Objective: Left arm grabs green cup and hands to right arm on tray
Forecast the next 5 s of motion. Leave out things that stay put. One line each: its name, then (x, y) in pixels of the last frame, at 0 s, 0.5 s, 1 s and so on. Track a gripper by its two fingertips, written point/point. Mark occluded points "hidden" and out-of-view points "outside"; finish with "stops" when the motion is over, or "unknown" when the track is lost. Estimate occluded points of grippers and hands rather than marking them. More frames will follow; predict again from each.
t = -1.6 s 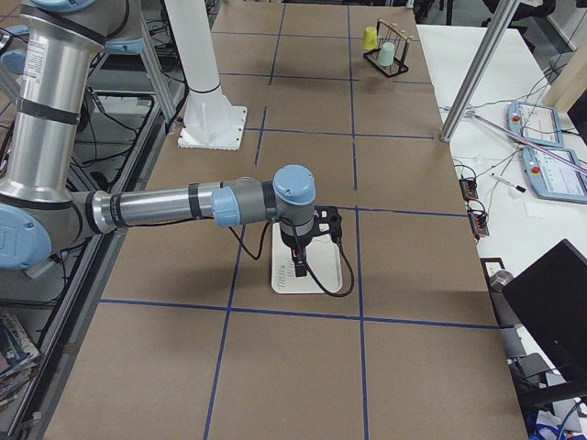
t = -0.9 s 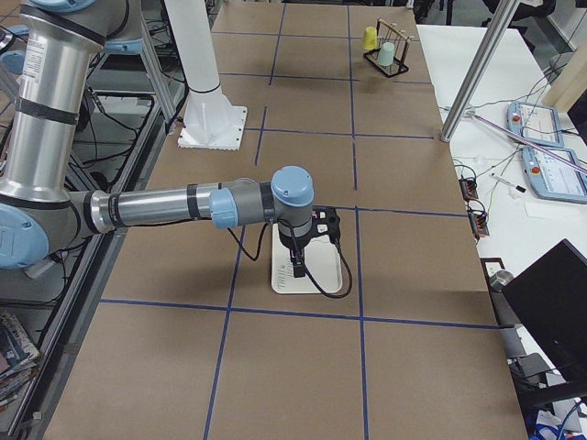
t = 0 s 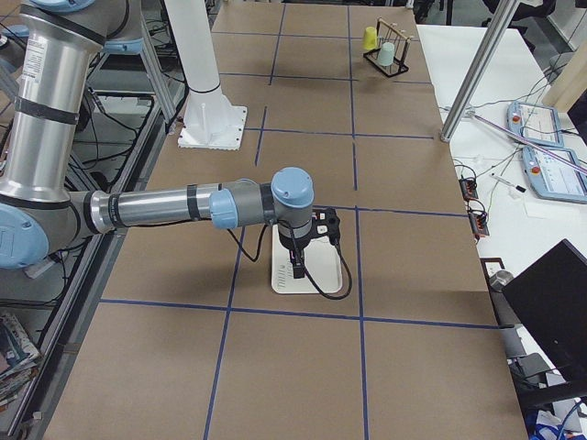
pale green cup: (386, 54) (386, 54) (386, 54) (386, 54) (386, 54) (386, 54) (386, 51) (386, 49) (375, 41) (361, 33) (334, 43)
left gripper: (299, 279)/(299, 274) (297, 278)/(297, 273) (295, 277)/(295, 272) (295, 276)/(295, 271) (296, 275)/(296, 270) (296, 274)/(296, 269) (296, 274)/(296, 269) (296, 274)/(296, 269) (300, 260)/(300, 255) (303, 239)/(303, 235) (298, 178)/(300, 176)
right gripper: outside outside outside (365, 29)/(365, 26) (379, 42)/(379, 39) (392, 54)/(392, 50) (392, 52)/(392, 49) (391, 50)/(391, 47) (380, 42)/(380, 39) (366, 34)/(365, 31) (339, 41)/(337, 38)

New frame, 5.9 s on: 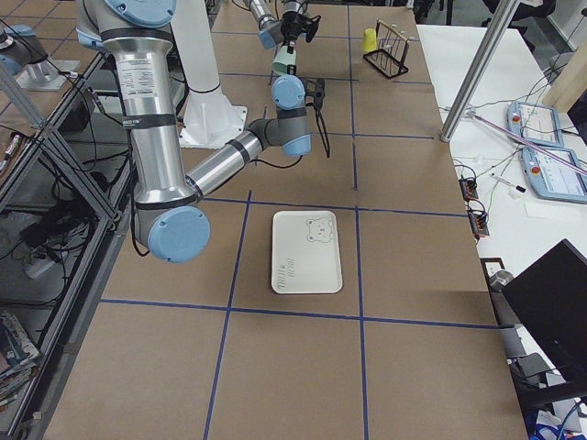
pale green cup: (284, 60) (274, 54) (264, 48) (264, 46) (267, 47) (270, 47) (273, 48) (280, 55) (288, 61) (314, 112) (331, 181)
left gripper: (290, 69)/(294, 69) (279, 58)/(286, 58) (268, 48)/(277, 48) (266, 45)/(275, 45) (267, 44)/(277, 44) (270, 45)/(276, 45) (273, 46)/(278, 46) (278, 51)/(282, 52) (283, 57)/(287, 58) (309, 106)/(313, 110) (328, 174)/(330, 178)
right gripper: (290, 54)/(288, 52) (279, 49)/(280, 48) (269, 45)/(272, 43) (267, 43)/(271, 43) (269, 44)/(272, 43) (270, 43)/(275, 42) (270, 44)/(278, 43) (273, 50)/(281, 49) (275, 56)/(283, 55) (289, 66)/(297, 69) (311, 77)/(318, 76)

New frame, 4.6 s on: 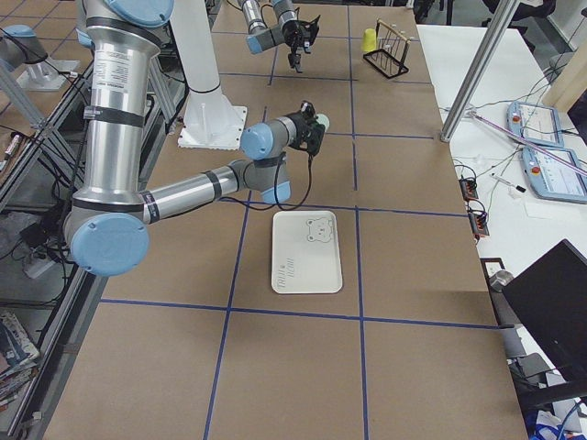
pale green cup: (320, 123) (334, 196) (331, 219) (324, 233) (318, 244) (317, 244) (316, 245) (316, 245) (316, 245) hidden hidden
left gripper: (315, 117)/(318, 121) (332, 189)/(333, 193) (330, 213)/(331, 215) (325, 229)/(326, 227) (321, 240)/(322, 236) (322, 238)/(321, 233) (322, 236)/(321, 231) (325, 255)/(325, 251) (329, 276)/(328, 271) (312, 311)/(312, 306) (308, 309)/(308, 304)
right gripper: (293, 68)/(300, 72) (316, 80)/(323, 77) (327, 78)/(332, 75) (335, 74)/(338, 71) (341, 71)/(343, 69) (341, 70)/(343, 68) (341, 70)/(343, 67) (338, 55)/(339, 53) (334, 40)/(335, 38) outside outside

